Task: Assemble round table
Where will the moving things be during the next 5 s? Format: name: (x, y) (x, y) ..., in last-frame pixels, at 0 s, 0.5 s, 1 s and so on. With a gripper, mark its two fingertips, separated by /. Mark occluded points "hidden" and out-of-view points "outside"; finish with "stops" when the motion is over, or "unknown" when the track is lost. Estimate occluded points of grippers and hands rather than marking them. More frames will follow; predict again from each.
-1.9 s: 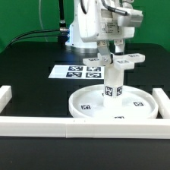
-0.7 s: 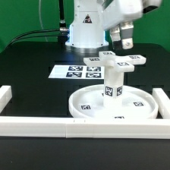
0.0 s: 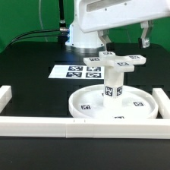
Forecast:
white cross-shaped table base: (114, 62) (114, 62) (114, 62) (114, 62) (114, 62) (114, 62) (113, 62) (112, 61) (111, 61) (112, 61) (113, 61)
gripper: (113, 51)/(141, 47) (115, 52)/(148, 47) (113, 52)/(142, 47) (112, 55)/(133, 49) (111, 57)/(123, 51) (108, 62)/(119, 55) (108, 63)/(119, 56) (108, 65)/(118, 59) (106, 65)/(115, 60) (102, 64)/(118, 60) (102, 62)/(123, 62)

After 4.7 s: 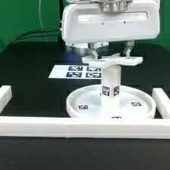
white cylindrical table leg: (111, 86) (113, 86) stops
white round tabletop: (111, 105) (113, 105) stops
gripper: (101, 63)/(120, 61) (105, 62)/(126, 63) (108, 62)/(126, 63) (110, 62)/(120, 65) (115, 61)/(115, 65) (118, 61)/(113, 66) (120, 51)/(119, 55) (117, 53)/(129, 56) (113, 53)/(136, 54) (110, 52)/(142, 50) (109, 53)/(140, 49)

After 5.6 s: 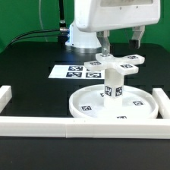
gripper: (111, 53)/(132, 49) (112, 55)/(124, 49) (115, 61)/(122, 53) (109, 65)/(117, 57) (111, 68)/(119, 59) (111, 67)/(116, 61) (108, 66)/(118, 61) (105, 64)/(124, 63) (106, 63)/(127, 64) (106, 63)/(125, 65) (111, 62)/(122, 66)

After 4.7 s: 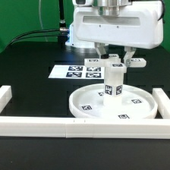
gripper: (106, 63)/(124, 66) (112, 61)/(120, 66) (114, 60)/(120, 68) (116, 49)/(127, 56) (110, 51)/(133, 55) (108, 52)/(138, 53) (108, 54)/(138, 51) (111, 54)/(136, 49) (113, 55)/(127, 48) (115, 57)/(117, 48) (116, 58)/(108, 49)

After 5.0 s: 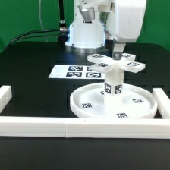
white round tabletop: (113, 102) (113, 102) (113, 102) (113, 102) (112, 102) (111, 101) (111, 101) (110, 101) (110, 101) (113, 101) (114, 101)
gripper: (116, 58)/(108, 49) (121, 60)/(114, 51) (118, 66)/(112, 56) (117, 70)/(110, 59) (115, 69)/(111, 61) (112, 68)/(115, 61) (107, 65)/(121, 61) (105, 64)/(123, 62) (102, 64)/(122, 64) (106, 63)/(125, 65) (109, 63)/(123, 67)

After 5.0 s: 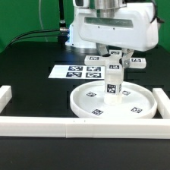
white round tabletop: (114, 101) (114, 104) (113, 105) stops
gripper: (109, 63)/(123, 67) (113, 64)/(118, 68) (115, 64)/(116, 68) (115, 58)/(120, 64) (111, 59)/(128, 63) (110, 58)/(137, 61) (112, 55)/(142, 57) (112, 56)/(144, 55) (108, 59)/(134, 53) (105, 64)/(129, 57) (102, 68)/(126, 61)

